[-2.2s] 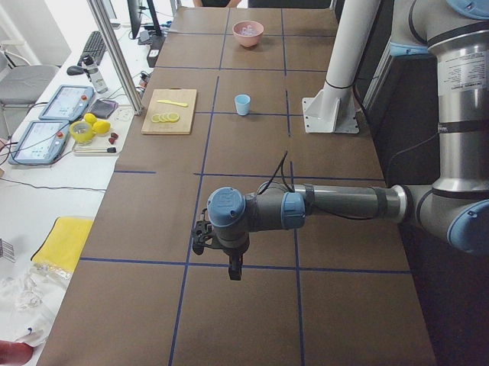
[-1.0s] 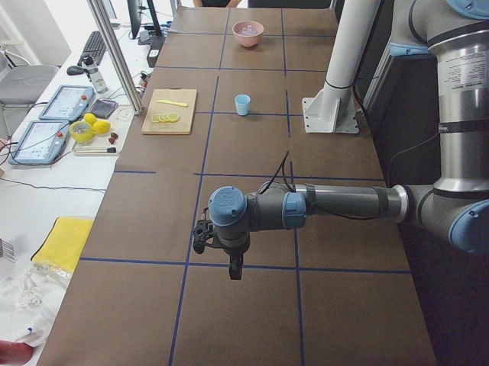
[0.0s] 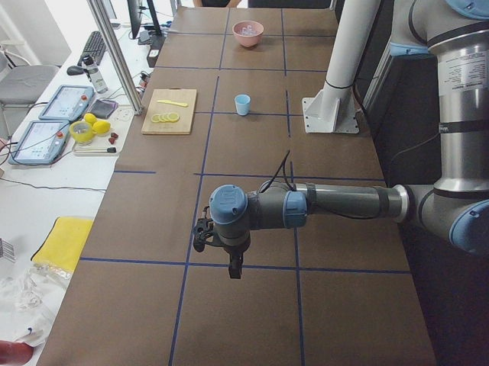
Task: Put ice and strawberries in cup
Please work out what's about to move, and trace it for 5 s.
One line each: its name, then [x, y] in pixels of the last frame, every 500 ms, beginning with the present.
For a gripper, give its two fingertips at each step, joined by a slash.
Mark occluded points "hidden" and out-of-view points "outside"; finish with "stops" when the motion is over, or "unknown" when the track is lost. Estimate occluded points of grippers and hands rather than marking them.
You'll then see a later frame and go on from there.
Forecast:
right gripper: outside outside outside [245, 25]/[252, 22] [246, 29]/[253, 25] [247, 32]/[254, 28] [247, 33]/[253, 30] [247, 33]/[252, 30] [247, 33]/[251, 31] stops

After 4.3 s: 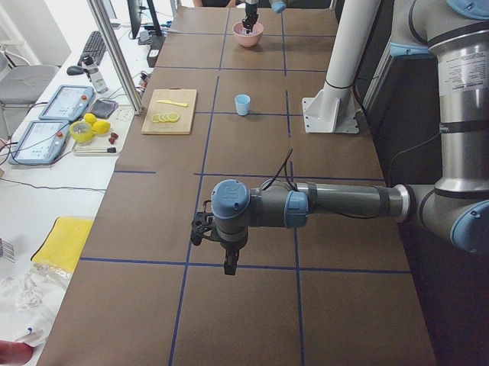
clear ice cube: [249, 32] [248, 33] [247, 35] [246, 41] [246, 64] [245, 84] [244, 90] hidden hidden hidden hidden
right gripper: [248, 33]/[251, 31] [246, 34]/[250, 33] [245, 36]/[248, 34] [244, 41]/[247, 40] [244, 66]/[247, 64] [243, 85]/[246, 84] [242, 91]/[245, 90] [240, 92]/[245, 89] [239, 85]/[245, 79] [239, 58]/[244, 51] [241, 40]/[244, 34]

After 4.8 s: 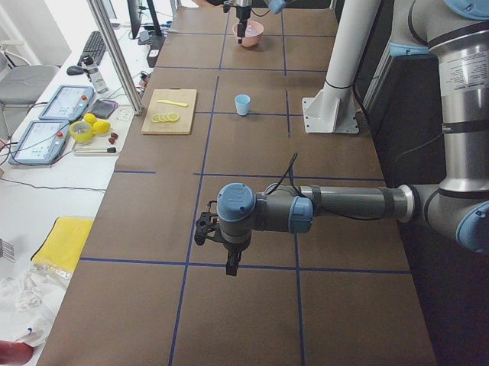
right gripper: [240, 43]/[243, 37] [243, 37]/[245, 31] [245, 30]/[247, 25] [248, 26]/[249, 21] [249, 28]/[251, 23] [250, 30]/[252, 25] [251, 31]/[253, 27] [251, 31]/[253, 28] [250, 28]/[252, 26] stops

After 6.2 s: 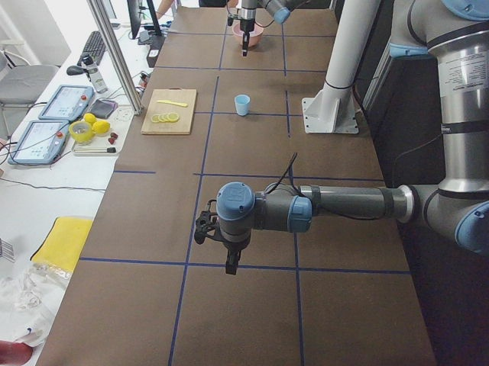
clear ice cube: [244, 55] [244, 77] [244, 92] hidden hidden hidden hidden hidden hidden hidden hidden
left gripper: [231, 274]/[231, 271] [231, 273]/[231, 270] [231, 273]/[231, 270] [231, 272]/[231, 269] [231, 271]/[231, 268] [231, 270]/[231, 267] [231, 268]/[231, 265] [231, 266]/[231, 263] stops
right gripper: [244, 56]/[245, 53] [244, 78]/[245, 76] [243, 94]/[244, 91] [242, 96]/[244, 93] [243, 78]/[245, 75] [244, 50]/[246, 46] [247, 23]/[248, 20] [247, 23]/[249, 20] [247, 27]/[248, 24] [247, 30]/[248, 27] [247, 32]/[248, 29]

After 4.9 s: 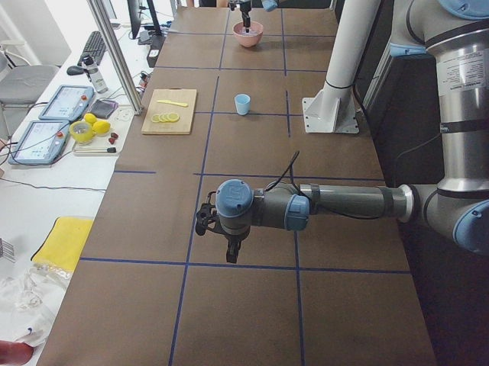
clear ice cube: [247, 31] [247, 31] [247, 31] [244, 26] [242, 20] [242, 32] [246, 60] [244, 81] [242, 97] hidden hidden
right gripper: [247, 32]/[248, 29] [246, 32]/[248, 29] [246, 32]/[248, 30] [243, 26]/[246, 24] [241, 21]/[243, 19] [241, 33]/[244, 31] [244, 61]/[247, 59] [243, 82]/[246, 79] [240, 96]/[244, 93] [239, 86]/[244, 82] [237, 75]/[245, 70]

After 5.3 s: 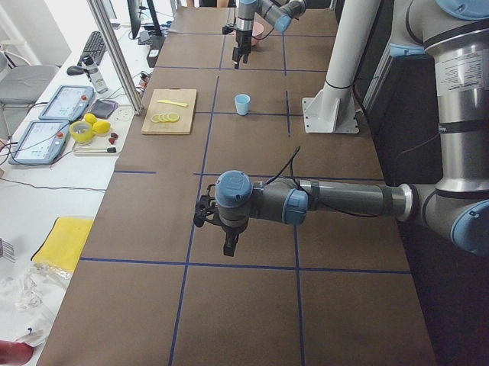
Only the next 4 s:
red strawberry: hidden hidden hidden [241, 208] [241, 208] [241, 208] [240, 201] [238, 191] hidden
left gripper: [228, 255]/[228, 252] [230, 242]/[230, 238] [231, 228]/[232, 223] [233, 216]/[233, 211] [234, 216]/[236, 211] [236, 216]/[238, 211] [237, 207]/[238, 203] [237, 194]/[238, 191] [243, 133]/[244, 130]
right gripper: [236, 69]/[245, 63] [237, 53]/[244, 47] [239, 36]/[243, 31] [240, 24]/[242, 18] stops

